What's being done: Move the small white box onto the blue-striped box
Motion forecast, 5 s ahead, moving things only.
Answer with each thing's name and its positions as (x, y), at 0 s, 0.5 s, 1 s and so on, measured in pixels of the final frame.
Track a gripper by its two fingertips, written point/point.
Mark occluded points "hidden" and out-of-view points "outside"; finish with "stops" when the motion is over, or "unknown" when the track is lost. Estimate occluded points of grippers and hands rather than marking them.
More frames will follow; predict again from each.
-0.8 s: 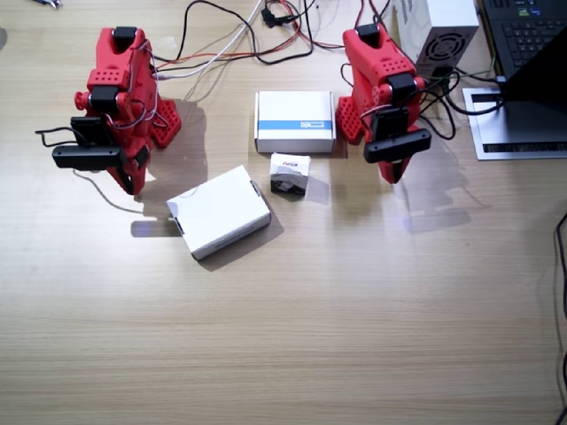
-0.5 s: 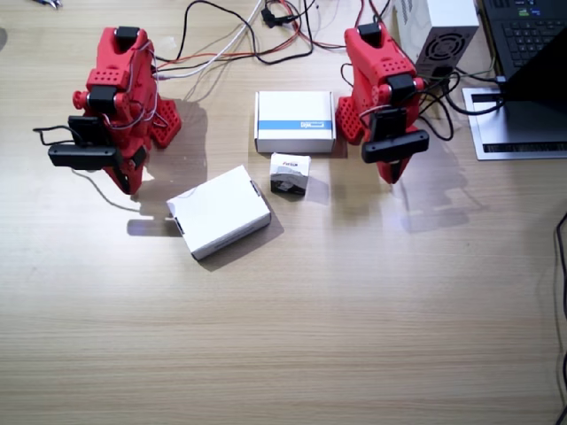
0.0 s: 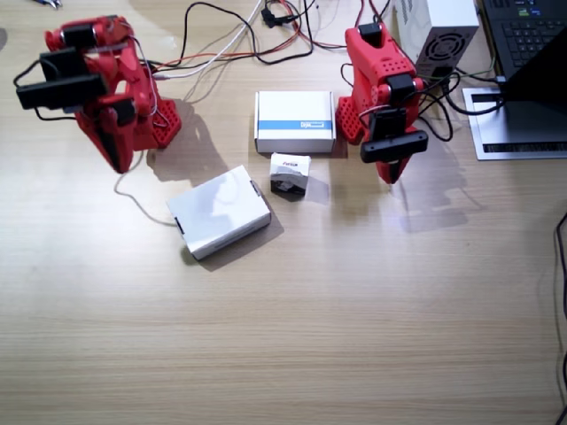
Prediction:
small white box: (290, 174) (290, 174) (290, 174) (289, 174) (287, 164) (246, 189) (227, 204) stops
robot's left gripper: (392, 186)/(392, 186) (389, 188)/(389, 188) (389, 188)/(389, 188) (389, 189)/(389, 189) (389, 189)/(389, 189) (389, 189)/(389, 189) (390, 190)/(390, 190) (381, 162)/(372, 164) (275, 161)/(241, 166) (243, 191)/(206, 205) (239, 208)/(206, 221)
robot's right gripper: (129, 171)/(131, 171) (221, 147)/(239, 124) (284, 173)/(294, 145) (290, 185)/(300, 161) (284, 182)/(293, 168) (251, 187)/(264, 173) (210, 207)/(230, 192) (125, 203)/(168, 194) (103, 209)/(143, 213) (125, 206)/(125, 206) (130, 197)/(130, 197)

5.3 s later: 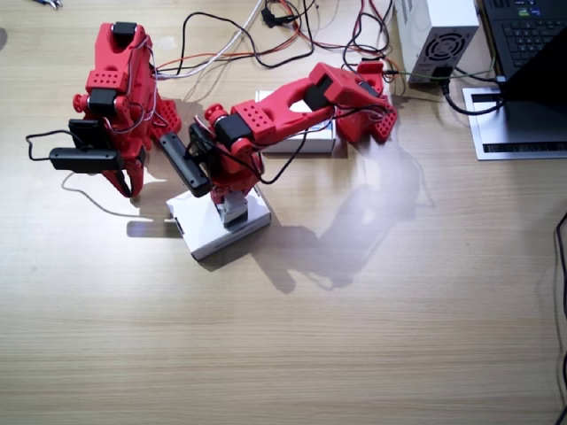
small white box: (229, 204) (252, 138) (282, 87) (280, 97) stops
robot's left gripper: (247, 202)/(233, 207) (262, 148)/(247, 151) (290, 93)/(276, 89) (290, 106)/(272, 97) (280, 87)/(263, 74) (411, 178)/(411, 178) (389, 185)/(389, 185) stops
robot's right gripper: (130, 197)/(130, 197) (129, 198)/(130, 198) (119, 204)/(120, 204) (113, 200)/(113, 200) (116, 196)/(116, 196) (124, 196)/(124, 196) (125, 195)/(125, 195) (133, 196)/(134, 196) stops

